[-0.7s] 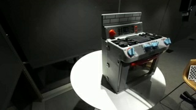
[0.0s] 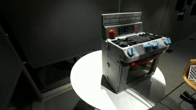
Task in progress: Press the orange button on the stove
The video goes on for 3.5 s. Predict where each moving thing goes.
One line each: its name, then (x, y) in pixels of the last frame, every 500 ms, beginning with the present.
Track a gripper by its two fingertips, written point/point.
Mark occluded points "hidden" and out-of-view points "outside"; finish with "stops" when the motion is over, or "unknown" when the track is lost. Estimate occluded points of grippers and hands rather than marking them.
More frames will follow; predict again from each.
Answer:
black robot gripper: (180, 20)/(193, 15) (164, 21)/(177, 18) (148, 22)/(161, 20) (142, 24)/(155, 22) (137, 27)/(150, 25) (138, 27)/(150, 25) (138, 26)/(151, 24) (147, 23)/(160, 21)

